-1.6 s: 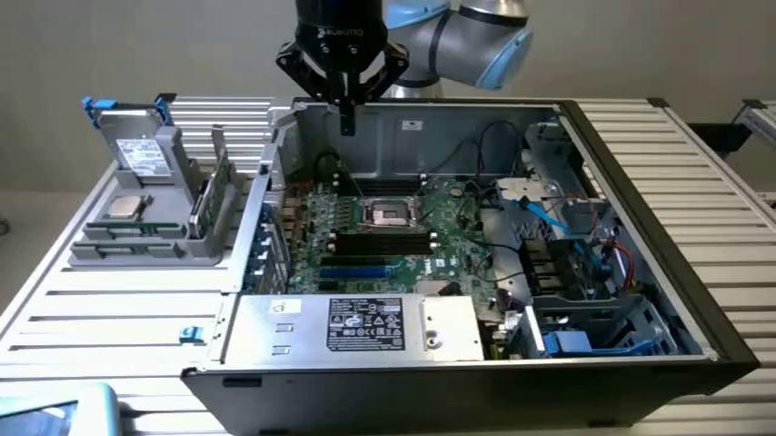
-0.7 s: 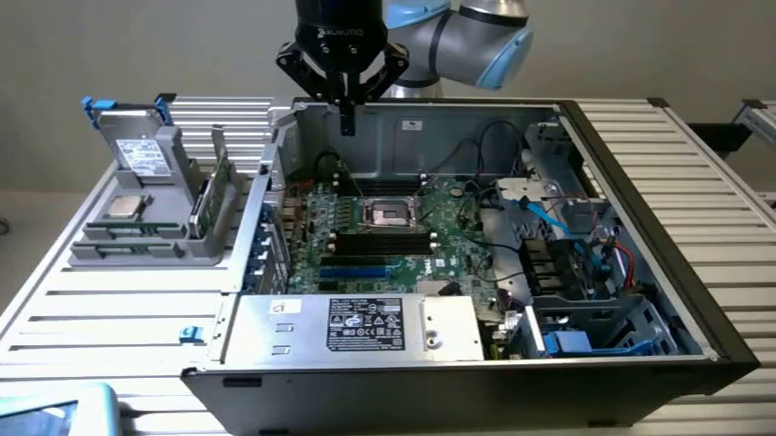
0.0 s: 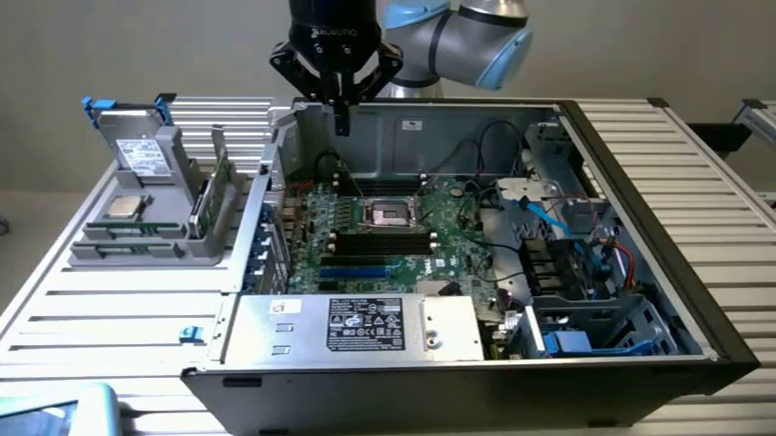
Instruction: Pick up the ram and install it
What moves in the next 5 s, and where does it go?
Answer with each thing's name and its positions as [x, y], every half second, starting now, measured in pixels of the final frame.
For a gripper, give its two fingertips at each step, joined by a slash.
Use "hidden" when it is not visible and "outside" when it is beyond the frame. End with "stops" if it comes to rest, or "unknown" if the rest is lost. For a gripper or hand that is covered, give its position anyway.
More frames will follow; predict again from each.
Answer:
gripper: [344, 129]/[344, 129] [324, 129]/[323, 129] [303, 130]/[302, 129] [282, 130]/[281, 130] [262, 130]/[261, 130] [242, 131]/[241, 131] [222, 132]/[221, 132] [202, 132]/[201, 132] [183, 132]/[182, 132] [162, 132]/[161, 132] [142, 132]/[141, 132]

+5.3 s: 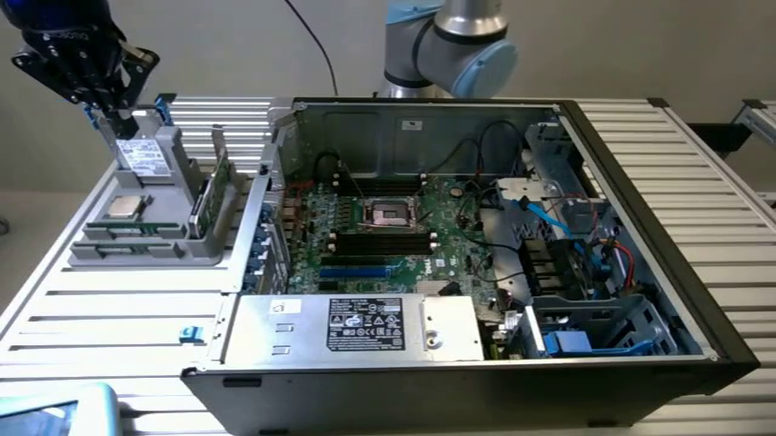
gripper: [129, 132]/[128, 132] [108, 133]/[108, 133] [91, 134]/[90, 134] [88, 134]/[87, 134] stops

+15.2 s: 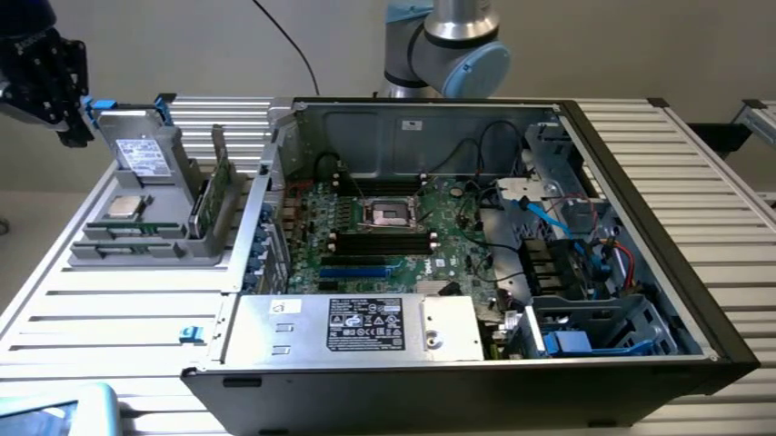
gripper: [80, 140]/[78, 142] [86, 134]/[72, 148] [91, 136]/[72, 155] [94, 142]/[76, 162] [98, 148]/[80, 168] [97, 154]/[80, 173] [101, 160]/[83, 179] [105, 165]/[88, 185] [109, 171]/[93, 191] [113, 177]/[97, 197] [116, 183]/[100, 203]

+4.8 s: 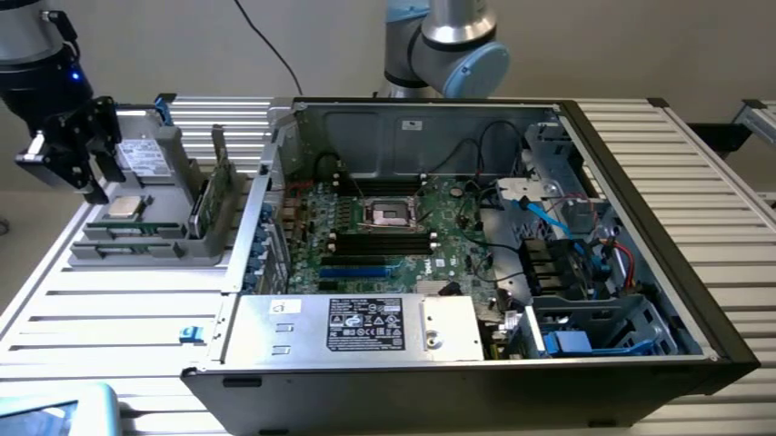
gripper: [115, 181]/[99, 201] [117, 187]/[101, 208] [118, 195]/[103, 216] [121, 201]/[106, 221] [126, 206]/[111, 226] [129, 210]/[115, 231] [132, 215]/[118, 235] [134, 221]/[120, 241] [136, 225]/[123, 246] [139, 230]/[126, 250] [141, 234]/[129, 254]

